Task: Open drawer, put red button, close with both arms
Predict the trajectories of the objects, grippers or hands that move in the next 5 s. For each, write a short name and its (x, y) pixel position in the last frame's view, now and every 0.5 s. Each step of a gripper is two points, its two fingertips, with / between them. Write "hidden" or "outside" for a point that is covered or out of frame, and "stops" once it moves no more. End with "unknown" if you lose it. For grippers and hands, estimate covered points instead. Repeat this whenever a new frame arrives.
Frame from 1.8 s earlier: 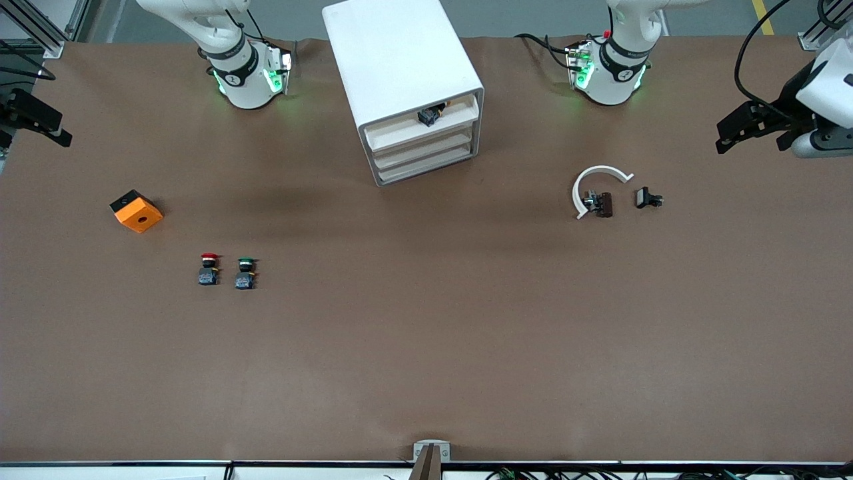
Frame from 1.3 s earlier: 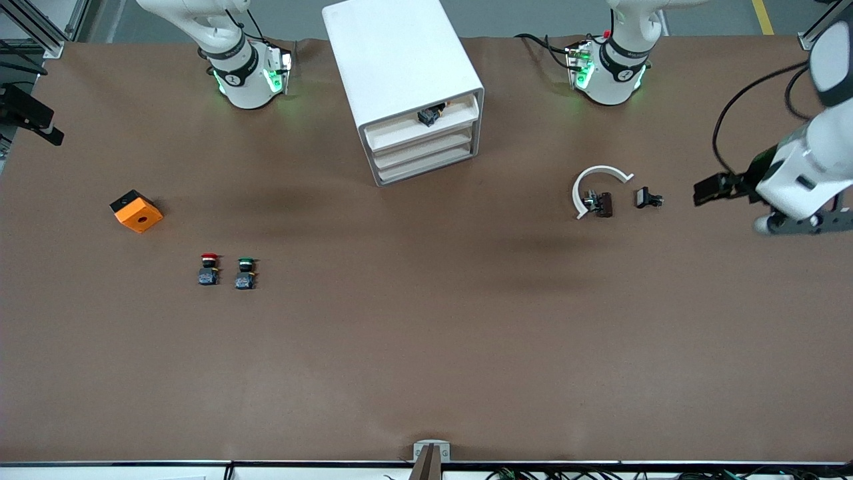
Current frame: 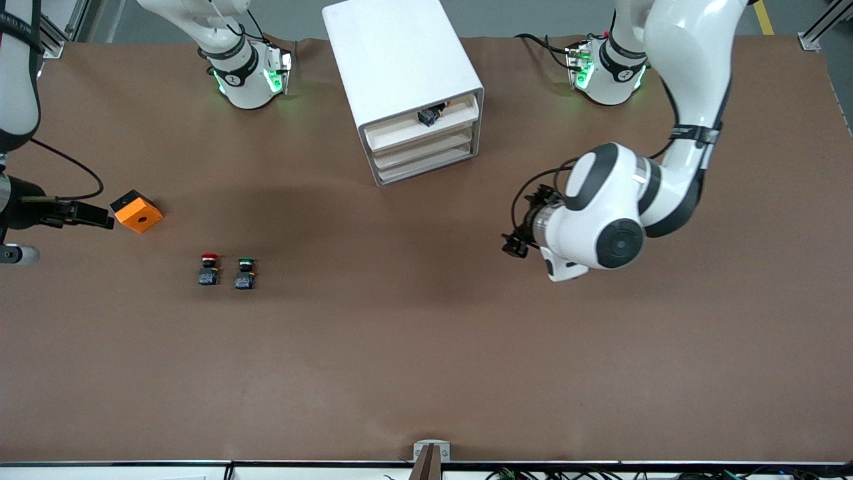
red push button: (208, 269) (208, 269) (208, 269) (208, 269) (208, 269) (208, 269) (208, 269) (207, 270) (203, 271) (211, 254) (302, 225)
white drawer: (414, 115) (414, 115) (414, 115) (414, 115) (414, 115) (414, 115) (414, 115) (416, 119) (424, 137) (434, 160) (435, 162)
robot's left gripper: (504, 234)/(524, 199) (461, 209)/(466, 172) (431, 186)/(430, 152) (423, 167)/(419, 145) (422, 157)/(418, 137) (416, 143)/(414, 129) (415, 133)/(414, 130) (420, 141)/(419, 138) (428, 159)/(427, 156) (440, 189)/(438, 183) (450, 220)/(444, 192)
robot's right gripper: (63, 223)/(110, 224) (88, 246)/(132, 247) (156, 273)/(193, 275) (178, 287)/(213, 287) (186, 284)/(220, 284) (192, 276)/(225, 276) (202, 278)/(218, 278) (199, 279)/(214, 278) (194, 280)/(210, 280) (201, 264)/(217, 266) (295, 231)/(309, 239)

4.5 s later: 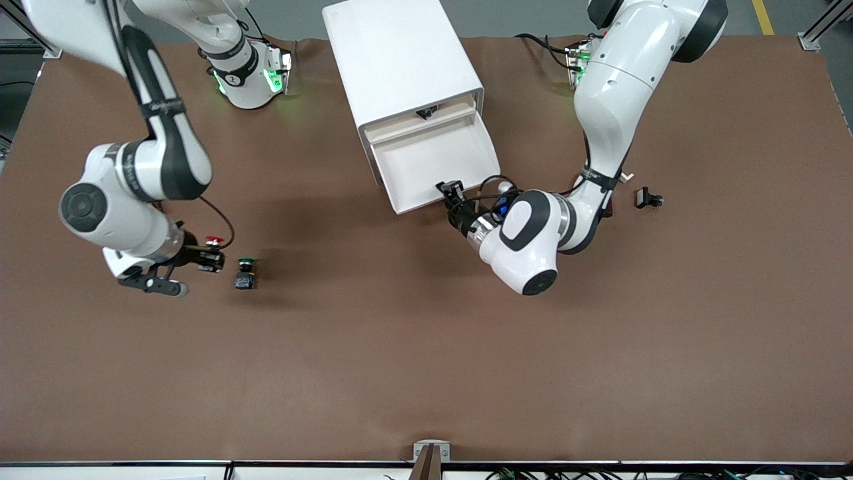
red push button: (212, 253) (307, 223) (381, 192) (439, 163) (455, 160) stops
robot's left gripper: (440, 191)/(438, 184) (451, 222)/(444, 193) (506, 266)/(497, 231) (568, 275)/(567, 228) (608, 234)/(629, 189) (621, 184)/(658, 151) (572, 199)/(609, 172) (510, 216)/(548, 199) (468, 219)/(505, 209) (459, 217)/(496, 209) (454, 224)/(489, 216)
robot's right gripper: (205, 262)/(220, 265) (300, 230)/(314, 238) (370, 193)/(383, 204) (424, 169)/(436, 179) (442, 162)/(453, 172) (438, 163)/(456, 180) (413, 168)/(443, 192) (325, 211)/(364, 229) (179, 224)/(228, 229) (67, 233)/(118, 227) (44, 232)/(96, 228)

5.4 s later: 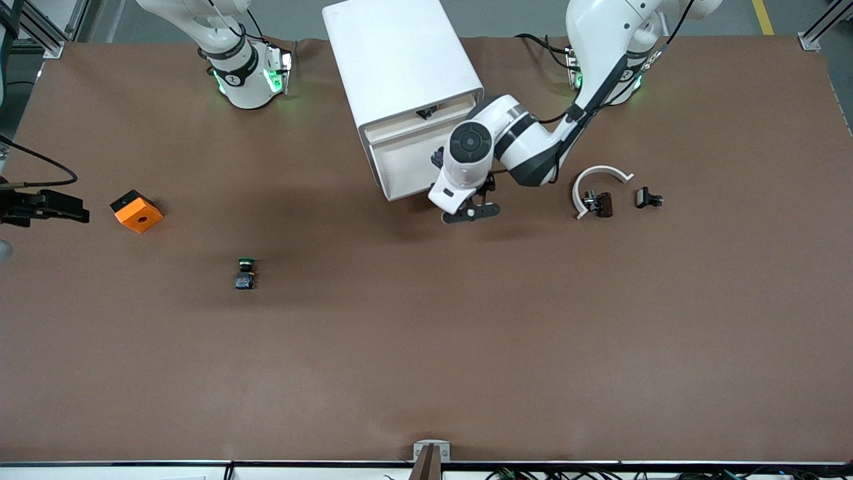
white drawer: (429, 151) (417, 119) stops
robot's left gripper: (443, 198)/(477, 192) (427, 165)/(460, 159) (422, 159)/(455, 152) (435, 205)/(470, 193) (497, 247)/(535, 227) (589, 255)/(629, 227) (670, 231)/(721, 206) (722, 201)/(778, 180) (749, 195)/(803, 183) (696, 172)/(749, 167) (698, 163)/(753, 161)
robot's right gripper: (31, 221)/(85, 217) (12, 200)/(70, 197) outside/(56, 179) (8, 166)/(67, 166) (19, 153)/(76, 153) (19, 150)/(75, 150) (21, 147)/(77, 147) stops

